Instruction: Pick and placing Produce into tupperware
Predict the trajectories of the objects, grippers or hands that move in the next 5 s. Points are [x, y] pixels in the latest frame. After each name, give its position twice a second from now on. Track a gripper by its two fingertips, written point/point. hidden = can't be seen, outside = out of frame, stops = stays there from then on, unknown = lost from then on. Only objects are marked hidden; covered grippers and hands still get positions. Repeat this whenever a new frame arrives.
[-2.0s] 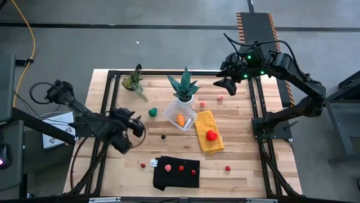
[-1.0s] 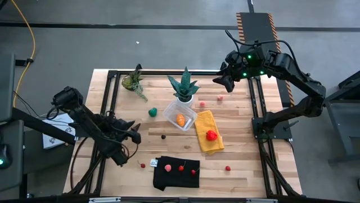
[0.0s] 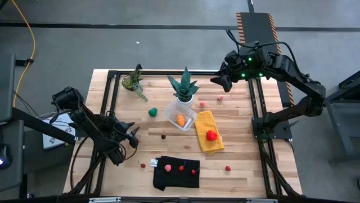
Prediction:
robot's left gripper: [135, 123]/[140, 127] [138, 122]/[143, 129] [136, 119]/[143, 129] [135, 113]/[144, 121] [138, 112]/[147, 120] [139, 113]/[148, 121] [142, 112]/[151, 121] [144, 111]/[153, 120] [147, 110]/[155, 119] [148, 111]/[156, 121] [150, 108]/[157, 118]

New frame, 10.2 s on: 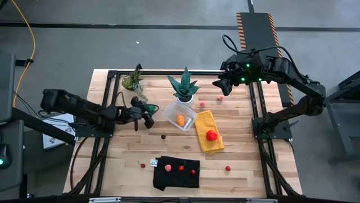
green toy fruit: [151, 109] [157, 118] [163, 121] stops
robot's left gripper: [152, 105]/[156, 111] [151, 105]/[153, 109] [150, 116]/[150, 118] [145, 119]/[141, 120] [145, 116]/[139, 116] [149, 120]/[145, 124] [149, 122]/[148, 126] [149, 120]/[149, 120] [149, 113]/[149, 113] [152, 111]/[152, 111] [155, 111]/[155, 111]
robot's right gripper: [213, 84]/[218, 78] [212, 83]/[217, 77] [211, 83]/[216, 77] [210, 84]/[213, 78] [210, 87]/[213, 79] [209, 92]/[212, 84] [204, 91]/[209, 85] [203, 97]/[208, 91] stops

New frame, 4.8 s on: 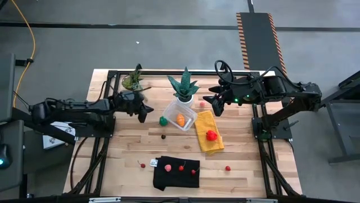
green toy fruit: [163, 121] [163, 121] [163, 121] [163, 121] [163, 121] [163, 121] [163, 122] [164, 128] [164, 131] stops
robot's left gripper: [153, 110]/[153, 110] [157, 110]/[157, 110] [163, 112]/[163, 112] [163, 112]/[163, 112] [162, 112]/[162, 112] [162, 114]/[162, 114] [162, 114]/[162, 114] [158, 122]/[158, 122] [157, 125]/[157, 125] [154, 123]/[154, 123] [155, 123]/[154, 125]

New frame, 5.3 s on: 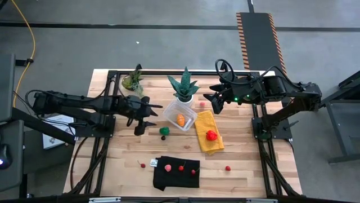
robot's left gripper: [157, 116]/[156, 124] [159, 122]/[157, 131] [161, 125]/[159, 134] [162, 126]/[160, 135] [164, 126]/[162, 135] [165, 125]/[163, 135] [165, 125]/[164, 135] [166, 125]/[164, 135] [166, 125]/[164, 135] stops

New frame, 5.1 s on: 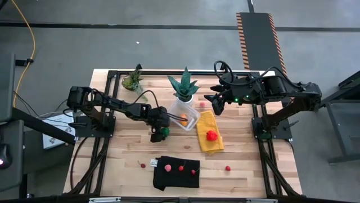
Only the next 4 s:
green toy fruit: [164, 131] [164, 131] [165, 131] [165, 131] [164, 129] [163, 125] [163, 122] [168, 112] [170, 106]
robot's left gripper: [168, 126]/[167, 136] [166, 127]/[165, 136] [166, 129]/[165, 136] [166, 129]/[165, 136] [166, 126]/[165, 134] [163, 123]/[163, 130] [165, 120]/[165, 127] [170, 108]/[170, 117] [171, 103]/[172, 111]

